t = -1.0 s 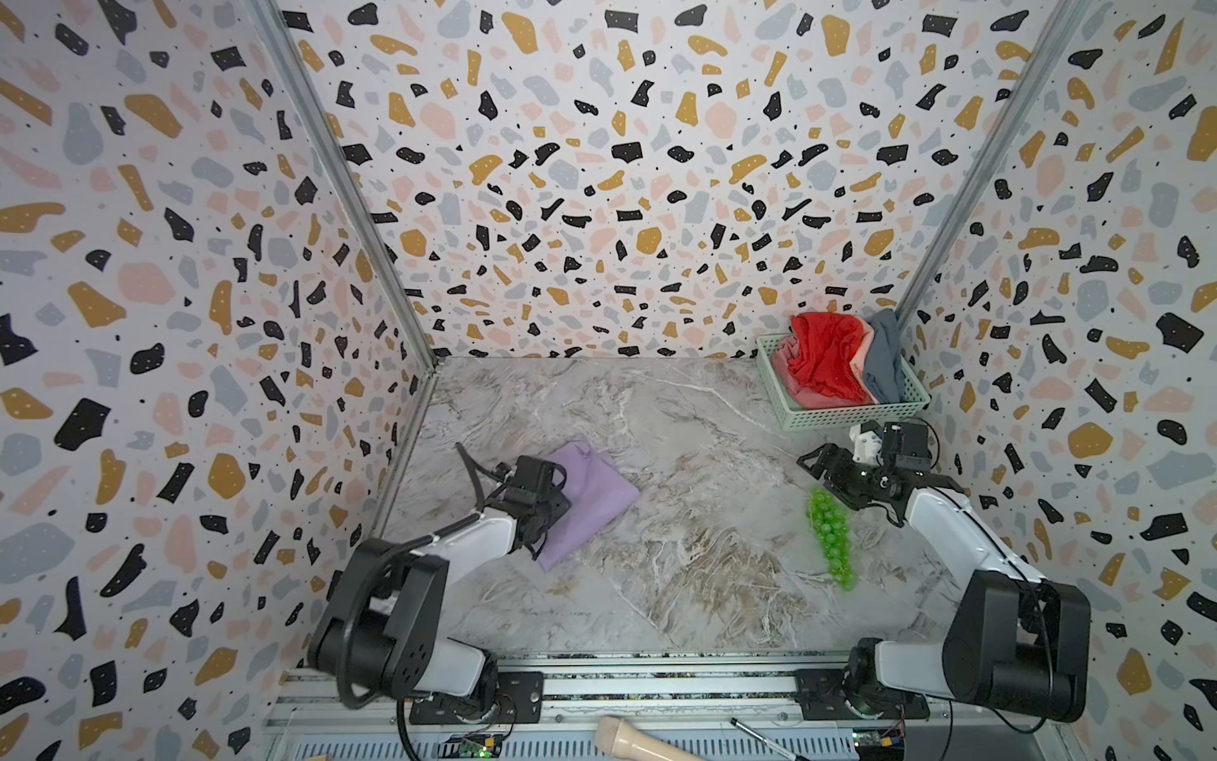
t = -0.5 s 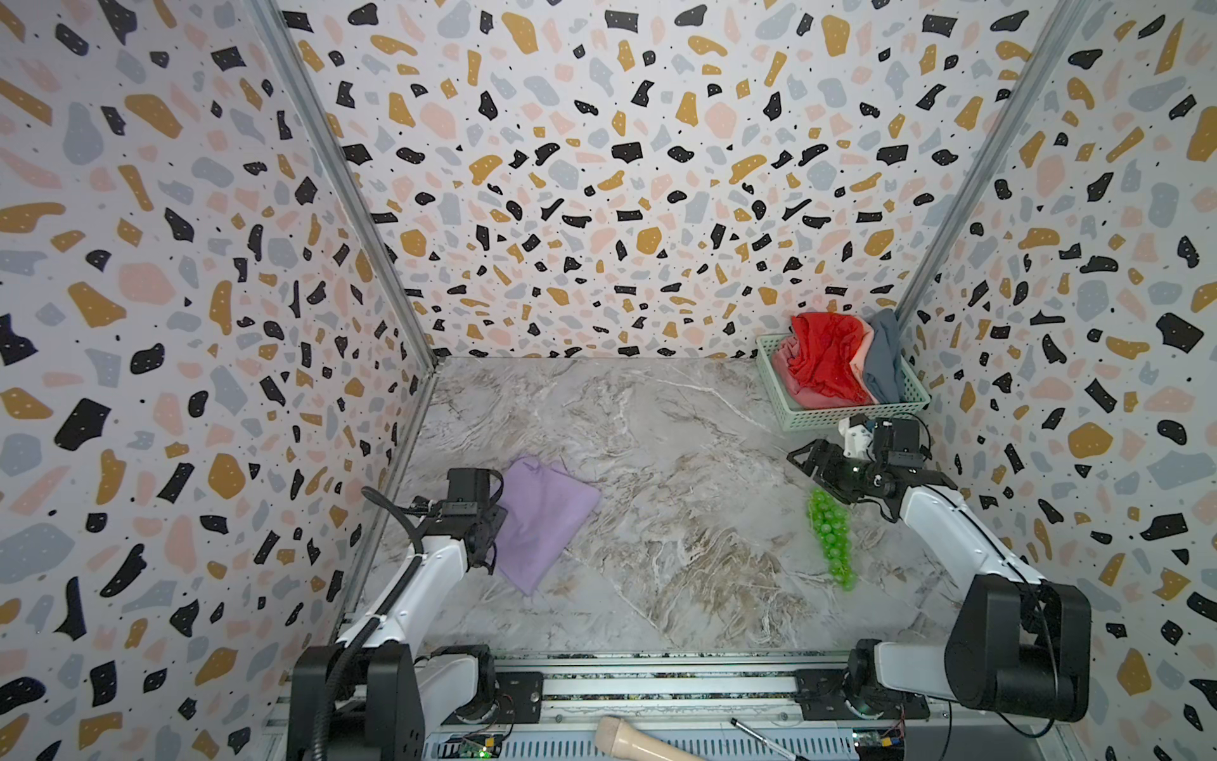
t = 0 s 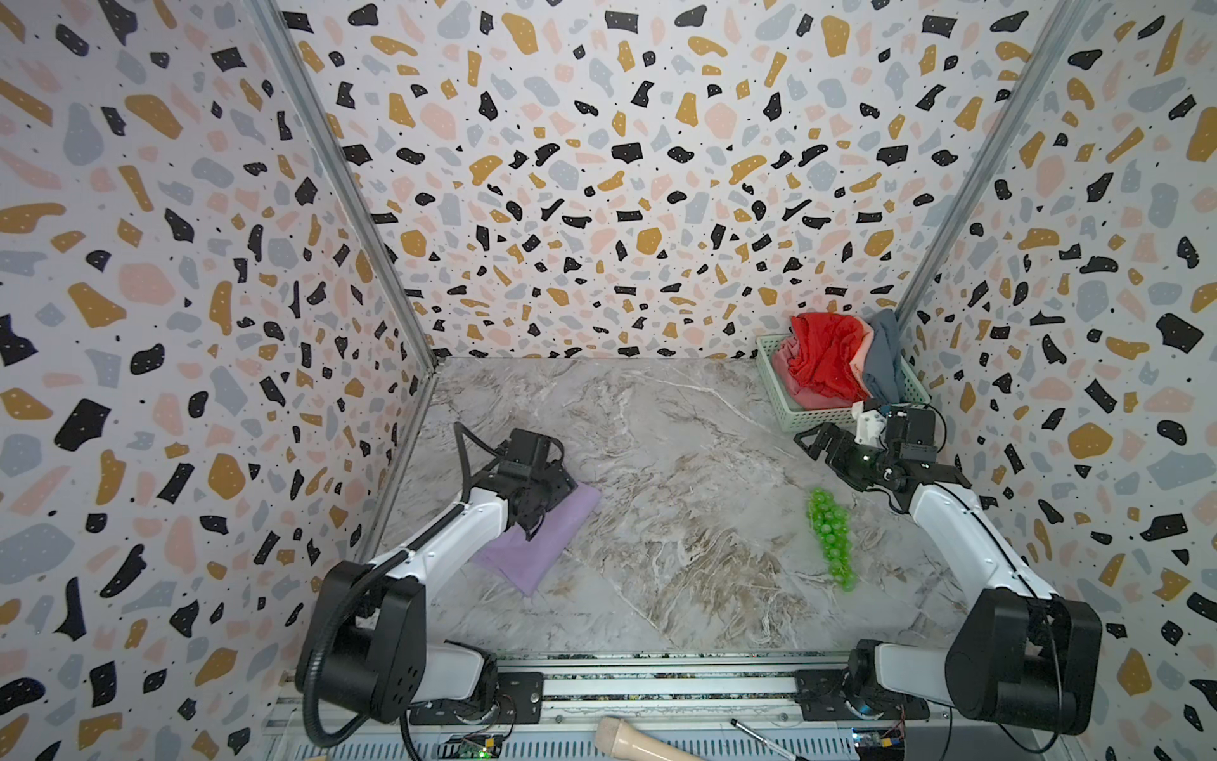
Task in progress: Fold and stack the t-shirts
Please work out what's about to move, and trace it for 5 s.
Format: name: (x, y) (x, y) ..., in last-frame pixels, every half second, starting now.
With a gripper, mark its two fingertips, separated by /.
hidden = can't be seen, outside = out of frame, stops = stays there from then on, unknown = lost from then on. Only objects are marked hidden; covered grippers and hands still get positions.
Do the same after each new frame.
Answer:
folded purple t-shirt: (534, 521) (524, 517) (480, 513) (445, 528) (425, 547) (434, 556) stops
robot's left gripper: (539, 506)/(566, 481) (534, 531)/(559, 505) (487, 516)/(501, 484) (456, 536)/(467, 501) (438, 563)/(443, 526) (452, 565)/(450, 528) (400, 485)/(427, 439) (419, 478)/(465, 455) (433, 494)/(480, 474) (452, 481)/(501, 469) (448, 478)/(497, 465)
robot's right gripper: (797, 437)/(826, 460) (820, 438)/(850, 463) (828, 445)/(859, 471) (827, 448)/(857, 475) (825, 449)/(855, 477) (824, 449)/(853, 476) (833, 453)/(868, 478) (858, 441)/(902, 465) (821, 482)/(867, 493) (798, 472)/(845, 474) (798, 464)/(844, 466)

